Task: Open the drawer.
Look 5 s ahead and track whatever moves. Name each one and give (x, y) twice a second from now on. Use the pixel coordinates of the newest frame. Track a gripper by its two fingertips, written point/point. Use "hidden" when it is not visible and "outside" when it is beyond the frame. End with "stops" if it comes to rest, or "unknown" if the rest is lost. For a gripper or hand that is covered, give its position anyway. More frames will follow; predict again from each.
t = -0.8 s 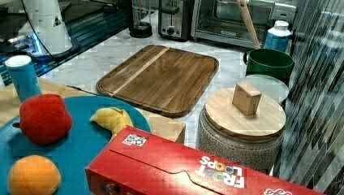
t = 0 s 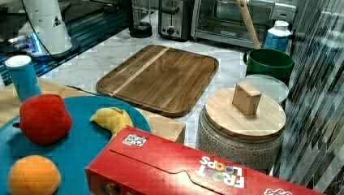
wooden drawer with black handle: (88, 134) (88, 134) (88, 134) (88, 134) (88, 134) (88, 134) (88, 134) (88, 134) (88, 134) (93, 129) (105, 117)
black robot gripper: outside outside (162, 33)/(175, 22) (145, 53)/(161, 40) (127, 73)/(147, 59) (113, 90)/(135, 76) (111, 98)/(134, 86) (110, 104)/(133, 94) (110, 104)/(137, 93) (119, 99)/(147, 88) (133, 90)/(160, 79)

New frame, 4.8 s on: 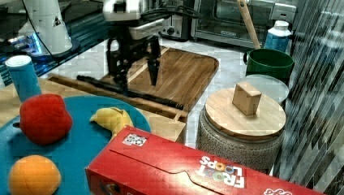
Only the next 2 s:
wooden drawer with black handle: (96, 126) (119, 103) (133, 90) stops
black robot gripper: (125, 96)/(154, 85) (146, 80)/(169, 70) (158, 69)/(179, 61) stops

